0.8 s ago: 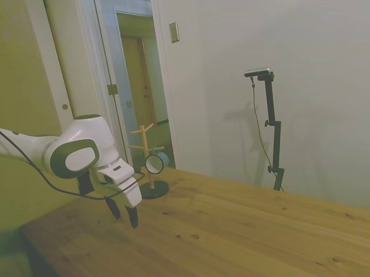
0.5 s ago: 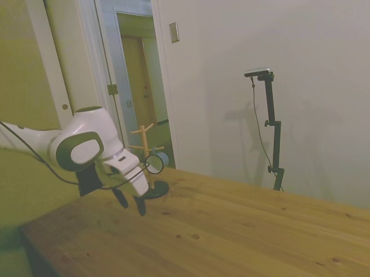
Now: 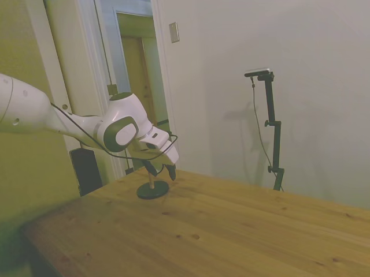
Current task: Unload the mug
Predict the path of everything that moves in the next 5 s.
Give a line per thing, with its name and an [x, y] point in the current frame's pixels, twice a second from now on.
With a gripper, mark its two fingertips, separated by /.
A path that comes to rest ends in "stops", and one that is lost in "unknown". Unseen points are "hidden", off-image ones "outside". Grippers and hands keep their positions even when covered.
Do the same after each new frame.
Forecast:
blue enamel mug: [157, 163] [157, 163] [157, 163] [158, 162] [159, 162] [160, 162] [159, 162] [157, 160] [156, 158] [161, 158] [169, 160]
gripper: [172, 180]/[155, 176] [179, 171]/[162, 169] [176, 169]/[160, 166] [178, 168]/[162, 165] [178, 166]/[162, 163] [174, 166]/[164, 164] [167, 166]/[165, 166] [163, 165]/[163, 165] [162, 161]/[162, 161] [168, 159]/[168, 159] [181, 159]/[181, 159]

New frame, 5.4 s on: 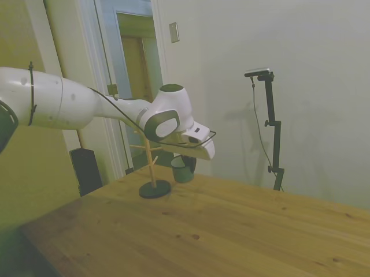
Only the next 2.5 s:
blue enamel mug: [182, 170] [192, 207] [191, 218] stops
gripper: [194, 174]/[194, 174] [204, 209]/[204, 209] [202, 219]/[202, 219] [201, 222]/[201, 222] [201, 223]/[201, 223] [202, 210]/[196, 207]

